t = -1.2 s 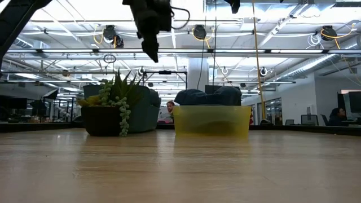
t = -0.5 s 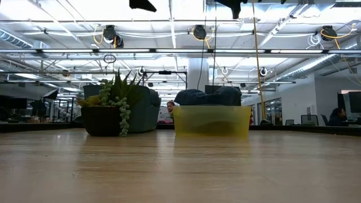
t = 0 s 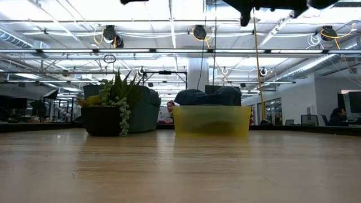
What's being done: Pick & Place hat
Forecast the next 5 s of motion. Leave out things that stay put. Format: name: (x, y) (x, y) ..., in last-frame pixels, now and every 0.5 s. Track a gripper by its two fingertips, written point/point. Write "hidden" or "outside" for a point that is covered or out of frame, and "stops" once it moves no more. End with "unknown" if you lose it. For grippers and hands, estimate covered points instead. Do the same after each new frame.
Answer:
robot's left gripper: outside outside (119, 16)/outside (108, 22)/outside (108, 29)/(95, 6) (104, 37)/(91, 16) (103, 42)/(91, 22) (101, 61)/(92, 43) (96, 60)/(84, 42) (96, 62)/(82, 43) (96, 81)/(85, 62)
robot's right gripper: outside outside outside/(243, 1) outside/(256, 10) (260, 5)/(256, 16) (263, 17)/(259, 27) (265, 24)/(263, 33) (263, 37)/(262, 45) (268, 48)/(267, 55) (274, 56)/(272, 62) (276, 60)/(273, 67)

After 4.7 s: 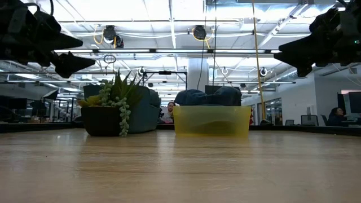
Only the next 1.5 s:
robot's left gripper: (96, 64)/(83, 45) (95, 84)/(86, 63) (97, 79)/(88, 58) (97, 67)/(85, 43)

